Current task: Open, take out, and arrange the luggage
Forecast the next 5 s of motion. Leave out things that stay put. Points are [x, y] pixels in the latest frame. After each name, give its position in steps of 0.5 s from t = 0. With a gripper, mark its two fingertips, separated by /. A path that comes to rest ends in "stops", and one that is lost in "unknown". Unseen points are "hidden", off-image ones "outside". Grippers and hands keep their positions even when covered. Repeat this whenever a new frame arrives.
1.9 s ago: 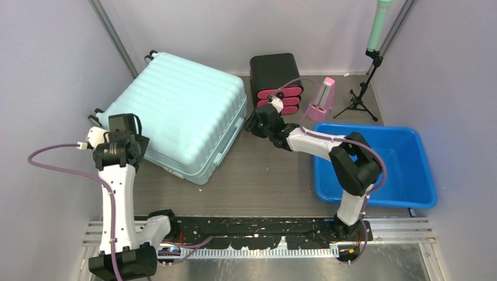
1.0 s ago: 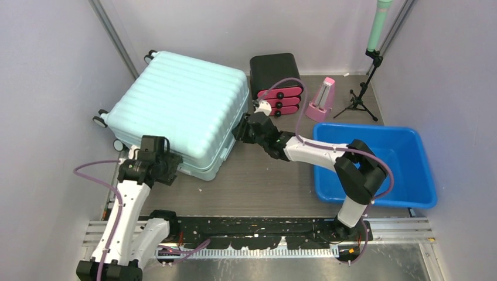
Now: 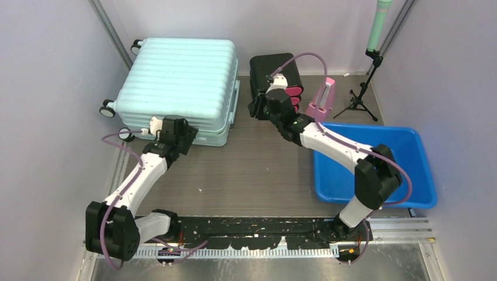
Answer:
mint hard-shell suitcase: [178, 92] [178, 92] [178, 92] [178, 92] [178, 92] [178, 92] [178, 91] [177, 90] [176, 87] [176, 87] [176, 79]
robot's left gripper: [190, 142]/[195, 130] [177, 135]/[184, 120] [154, 133]/[158, 116] [154, 140]/[150, 126] [153, 128]/[148, 117] [158, 136]/[154, 127] [164, 130]/[160, 121] [163, 128]/[159, 120] [156, 110]/[154, 102] [159, 109]/[157, 99] [157, 67]/[156, 61]
robot's right gripper: [249, 107]/[257, 107] [256, 115]/[264, 116] [252, 121]/[259, 122] [236, 135]/[243, 134] [235, 132]/[243, 132] [235, 132]/[243, 132] [235, 134]/[242, 134] [233, 135]/[241, 135] [227, 130]/[237, 129] [221, 116]/[232, 111] [224, 111]/[235, 109]

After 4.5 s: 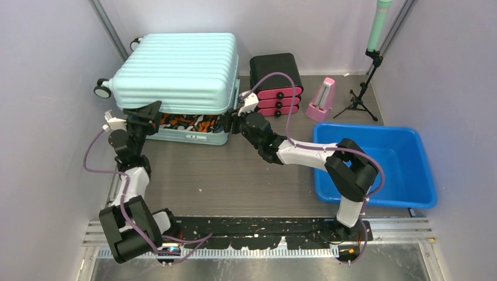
mint hard-shell suitcase: [176, 88] [176, 80] [176, 74] [178, 74] [179, 76] [180, 77] [181, 78] [182, 78] stops
orange camouflage garment: [189, 113] [188, 113] [186, 115] [186, 117] [188, 119] [190, 121] [191, 123] [193, 125] [194, 126] [195, 130] [196, 132]
robot's left gripper: [159, 111]/[157, 101] [158, 70]/[157, 64] [151, 41]/[150, 36] [153, 27]/[152, 23] [155, 13]/[157, 9] [157, 3]/outside [161, 3]/outside outside outside [156, 7]/outside [156, 20]/outside
robot's right gripper: [221, 117]/[232, 113] [223, 109]/[234, 106] [224, 123]/[234, 125] [222, 132]/[226, 133] [229, 134]/[231, 135] [232, 136]/[234, 136] [233, 136]/[235, 136] [234, 137]/[236, 137] [235, 138]/[237, 139] [235, 143]/[238, 143] [236, 144]/[238, 144]

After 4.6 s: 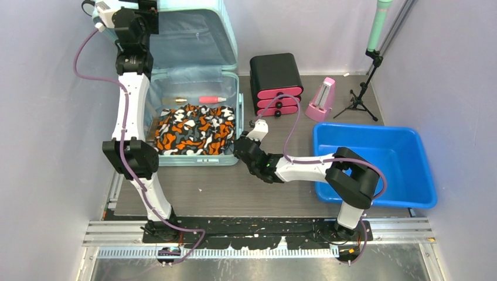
robot's left gripper: [157, 10]/outside [156, 19]/[158, 2] [158, 8]/outside outside [181, 32]/[192, 20] [172, 85]/[194, 78] [164, 128]/[188, 121] [150, 141]/[176, 135] [127, 147]/[154, 136] [126, 148]/[153, 136] [135, 146]/[162, 136]
robot's right gripper: [236, 143]/[238, 144] [236, 144]/[239, 144] [236, 146]/[238, 146] [237, 150]/[240, 150] [237, 149]/[240, 149] [238, 149]/[240, 149] [236, 155]/[250, 154] [222, 140]/[241, 140] [207, 135]/[228, 134] [214, 134]/[235, 132] [214, 134]/[233, 133]

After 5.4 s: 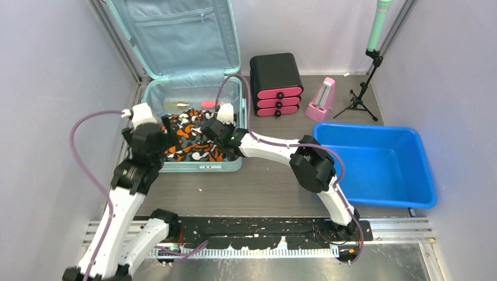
orange camouflage garment: [195, 136] [192, 136] [191, 136] [192, 136] [190, 134] [191, 130] [194, 124] [203, 127] [210, 137] stops
robot's left gripper: [146, 139]/[170, 131] [147, 138]/[169, 129] [156, 138]/[175, 133] [167, 130]/[168, 130] [163, 123]/[163, 123] [158, 117]/[159, 117] [162, 107]/[162, 106] [168, 113]/[168, 113] [173, 135]/[180, 132] [172, 143]/[188, 135] [188, 138]/[189, 137]
robot's right gripper: [222, 134]/[225, 134] [224, 135]/[224, 135] [223, 134]/[223, 134] [224, 134]/[224, 134] [224, 132]/[224, 132] [222, 125]/[222, 125] [228, 115]/[228, 115] [236, 122]/[236, 122] [242, 132]/[242, 132] [246, 136]/[246, 136] [246, 136]/[246, 136]

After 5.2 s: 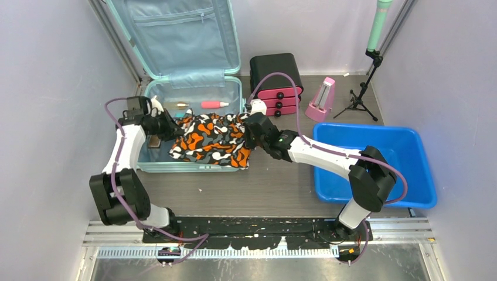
orange camouflage garment: [211, 140] [212, 139] [216, 139] [223, 139] [251, 140] [298, 147] [334, 152] [342, 157] [350, 162] [358, 167] [363, 168]
robot's left gripper: [185, 134]/[186, 134] [184, 132]/[184, 131] [188, 132]/[188, 132] [202, 130]/[202, 130] [220, 129]/[220, 129] [282, 142]/[283, 142] [322, 149]/[322, 150] [343, 163]/[343, 164] [338, 161]/[347, 167] [335, 163]/[345, 171] [322, 161]/[334, 173]
robot's right gripper: [246, 135]/[246, 135] [244, 132]/[260, 132] [241, 135]/[251, 135] [249, 129]/[249, 129] [266, 126]/[266, 126] [329, 125]/[329, 125] [365, 132]/[365, 133] [389, 142]/[390, 142] [383, 143]/[383, 143] [382, 147]/[386, 149] [376, 132]/[391, 141]

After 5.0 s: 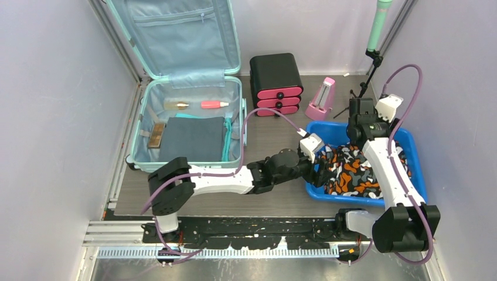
robot's left gripper: [322, 162]/[335, 173] [283, 146]/[299, 159] [227, 139]/[246, 148] [193, 139]/[216, 146] [169, 131]/[194, 133] [145, 126]/[164, 116] [147, 127]/[161, 115] [151, 133]/[165, 121] [152, 135]/[167, 124] [156, 140]/[171, 130] [162, 139]/[175, 130]
robot's right gripper: [376, 132]/[392, 141] [341, 153]/[353, 160] [334, 156]/[344, 164] [328, 128]/[344, 140] [259, 113]/[273, 119] [223, 114]/[234, 117] [214, 126]/[226, 127] [216, 135]/[228, 136] [217, 137]/[222, 138] [219, 134]/[219, 134] [219, 134]/[219, 134]

